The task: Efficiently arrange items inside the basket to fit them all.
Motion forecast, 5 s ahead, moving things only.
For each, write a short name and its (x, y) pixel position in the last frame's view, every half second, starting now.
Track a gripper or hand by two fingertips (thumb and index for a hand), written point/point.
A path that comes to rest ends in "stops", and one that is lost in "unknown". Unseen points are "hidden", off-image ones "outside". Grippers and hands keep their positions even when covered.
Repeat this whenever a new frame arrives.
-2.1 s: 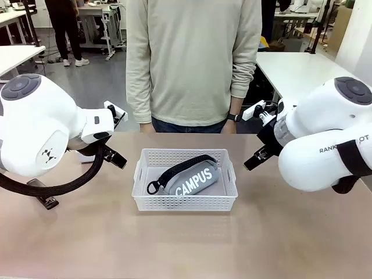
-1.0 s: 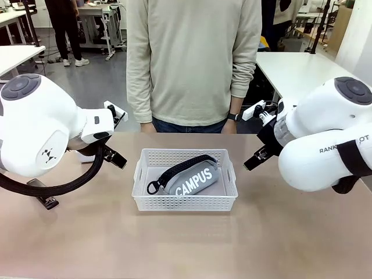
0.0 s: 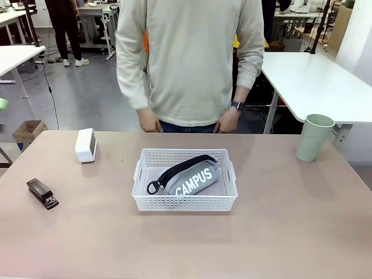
gray CAMPUS pencil case: (188, 177) (189, 176) (194, 173) (214, 171) (214, 175) stops
hand on the left: (162, 131)/(158, 136) (170, 140)/(160, 150) (184, 168)/(164, 186) (221, 168)/(210, 191) (213, 172)/(201, 189) (159, 142)/(153, 151) (140, 139)/(135, 147) (140, 140)/(135, 147) (144, 138)/(140, 145) (156, 136)/(151, 144) (159, 136)/(154, 144)
hand on the right: (214, 131)/(219, 136) (203, 128)/(207, 136) (198, 146)/(204, 156) (206, 141)/(217, 149) (209, 146)/(218, 157) (216, 138)/(221, 146) (208, 134)/(212, 142) (208, 134)/(213, 142) (210, 134)/(214, 142) (221, 135)/(225, 142) (223, 135)/(227, 142)
robot's left gripper: outside outside outside outside outside outside (34, 107)/(16, 126) (53, 111)/(33, 127) (74, 122)/(47, 129) (85, 120)/(58, 121) (93, 121)/(66, 124)

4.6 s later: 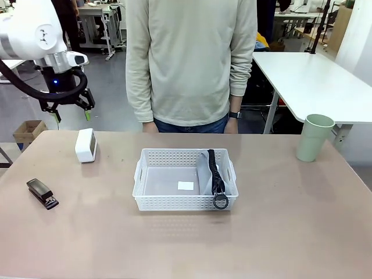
white digital clock: (86, 145) (86, 145) (86, 145) (86, 145) (86, 145) (86, 145) (87, 145) (88, 145) (82, 144) (65, 142) (48, 141)
robot's left gripper: (88, 120)/(61, 122) (93, 121)/(66, 123) (93, 123)/(66, 125) (93, 131)/(68, 133) (97, 147)/(73, 149) (100, 153)/(77, 155) (94, 154)/(87, 155) (93, 154)/(88, 155) (92, 147)/(79, 148) (44, 146)/(31, 146) (41, 154)/(28, 154)

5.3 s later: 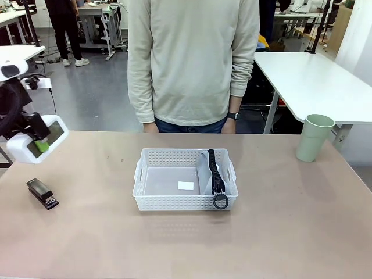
white digital clock: (38, 139) (109, 152) (181, 165) (178, 170) (175, 174) (173, 178) (174, 180) (176, 183) (176, 183) (176, 183) (180, 179)
hand on the left: (159, 137)/(155, 144) (160, 137)/(155, 144) (160, 137)/(155, 144) (160, 137)/(156, 145) (161, 137)/(156, 145) (161, 138)/(156, 145) (161, 138)/(156, 145) (161, 138)/(156, 145) (161, 130)/(157, 137) (162, 140)/(162, 148) (181, 172)/(165, 185)
hand on the right: (221, 135)/(225, 142) (221, 135)/(225, 142) (221, 135)/(225, 142) (222, 135)/(226, 143) (222, 136)/(226, 143) (223, 136)/(227, 144) (223, 136)/(227, 144) (223, 136)/(227, 144) (218, 132)/(222, 138) (191, 130)/(197, 139) (180, 156)/(189, 165)
robot's left gripper: (46, 152)/(33, 152) (154, 168)/(136, 168) (195, 174)/(176, 175) (184, 179)/(168, 175) (182, 182)/(169, 176) (179, 191)/(167, 184) (182, 190)/(164, 180) (189, 183)/(166, 173) (171, 141)/(148, 145) (60, 116)/(50, 140) outside

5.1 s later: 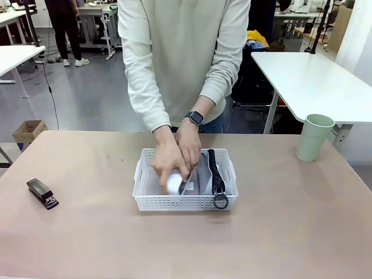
white digital clock: (181, 178) (194, 177) stops
hand on the left: (186, 179)/(165, 193) (206, 173)/(193, 192) (179, 131)/(175, 139) (160, 135)/(155, 143) (140, 139)/(135, 147) (138, 139)/(133, 147) (147, 138)/(142, 145) (162, 137)/(157, 144) (164, 136)/(159, 144) (157, 136)/(152, 144) (157, 136)/(152, 144)
hand on the right: (179, 163)/(188, 171) (189, 152)/(200, 161) (186, 116)/(190, 123) (198, 126)/(202, 133) (210, 135)/(214, 143) (212, 135)/(216, 142) (212, 135)/(216, 142) (222, 136)/(226, 144) (229, 137)/(233, 145) (219, 136)/(223, 144) (217, 135)/(221, 142)
robot's left gripper: outside outside outside (13, 173)/(7, 185) (15, 170)/outside (19, 169)/outside (23, 172)/outside (33, 180)/outside (41, 181)/(3, 191) (57, 165)/(30, 186) (52, 171)/(22, 190)

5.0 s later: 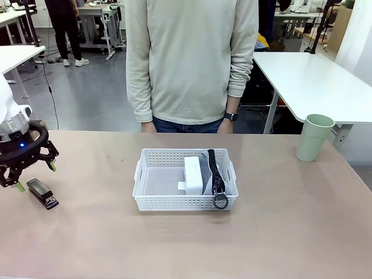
black stapler: (42, 194) (42, 194) (42, 194) (42, 190) (42, 185) (41, 180) (43, 170) (41, 173) (96, 164) (149, 163) (164, 175)
robot's left gripper: (52, 171)/(22, 190) (56, 185)/(26, 202) (50, 193)/(36, 200) (43, 196)/(40, 198) (45, 193)/(34, 198) (48, 179)/(37, 184) (54, 171)/(43, 173) (53, 173)/(42, 176) (93, 160)/(84, 159) (162, 166)/(158, 160) (165, 180)/(160, 176)

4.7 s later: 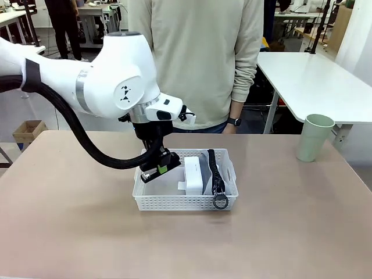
black stapler: (160, 167) (166, 181) (167, 185) (167, 187) (167, 187) (167, 187) (167, 186) (167, 185) (173, 183) (178, 182) (181, 181)
hand on the left: outside outside outside outside outside outside outside (161, 176)/(157, 193) (161, 152)/(158, 165) (160, 128)/(159, 137) (152, 124)/(150, 130)
hand on the right: (221, 137)/(226, 145) (221, 137)/(226, 145) (221, 137)/(225, 144) (220, 137)/(224, 144) (219, 137)/(224, 144) (206, 145)/(210, 154) (185, 159)/(189, 170) (163, 173)/(167, 187) (178, 150)/(181, 161) (192, 127)/(195, 135) (203, 121)/(206, 128)
robot's left gripper: (163, 171)/(159, 165) (170, 185)/(165, 181) (173, 185)/(165, 180) (174, 188)/(161, 179) (177, 184)/(159, 172) (157, 163)/(141, 154) (57, 138)/(46, 149) outside outside stops

